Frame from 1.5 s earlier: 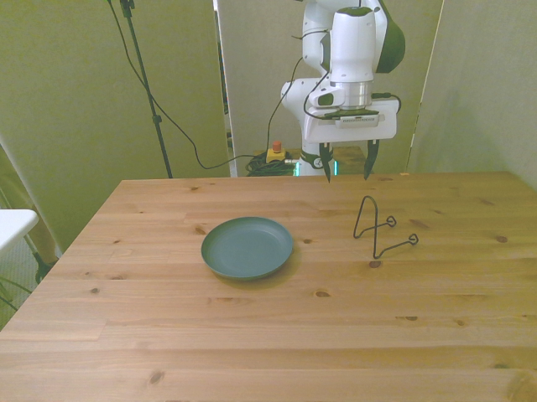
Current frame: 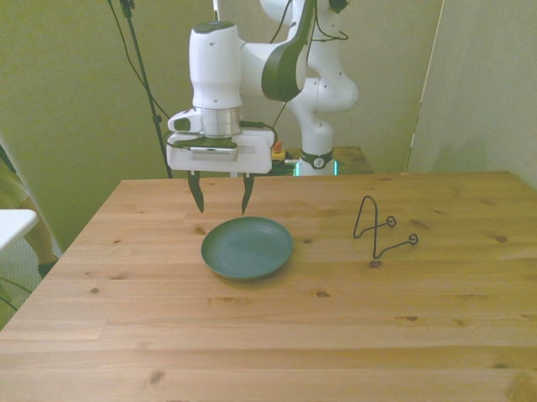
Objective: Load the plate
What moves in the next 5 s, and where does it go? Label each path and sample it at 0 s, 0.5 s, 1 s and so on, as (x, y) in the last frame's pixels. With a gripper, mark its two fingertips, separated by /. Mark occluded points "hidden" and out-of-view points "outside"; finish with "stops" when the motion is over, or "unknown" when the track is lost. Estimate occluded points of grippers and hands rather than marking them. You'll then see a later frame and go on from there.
green plate: (248, 248) (248, 248) (248, 248) (248, 248) (248, 248) (249, 248) (254, 246) (259, 241) (262, 223) (264, 205) (271, 116)
robot gripper: (202, 213)/(243, 214) (182, 232)/(224, 231) (179, 254)/(223, 248) (186, 263)/(227, 251) (201, 270)/(238, 251) (213, 274)/(244, 253) (219, 272)/(236, 260) (224, 264)/(231, 258) (225, 235)/(230, 229) (226, 207)/(230, 200) (223, 102)/(228, 98)

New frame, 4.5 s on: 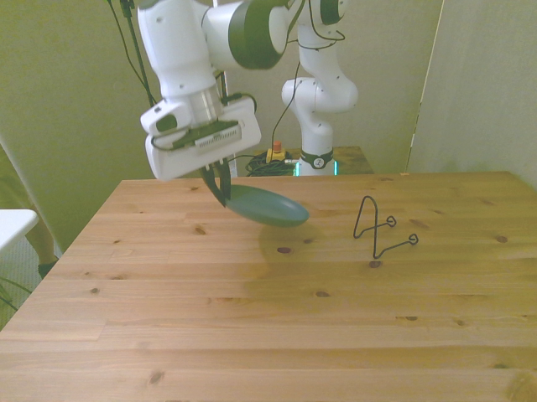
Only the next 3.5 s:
green plate: (264, 205) (271, 116) (362, 116) (373, 141) (383, 166) (394, 191) (400, 198) (398, 203)
robot gripper: (226, 207)/(230, 200) (223, 102)/(228, 98) (321, 94)/(327, 90) (336, 115)/(342, 113) (350, 137)/(356, 135) (365, 158)/(371, 157) (377, 163)/(383, 162) (376, 168)/(382, 168)

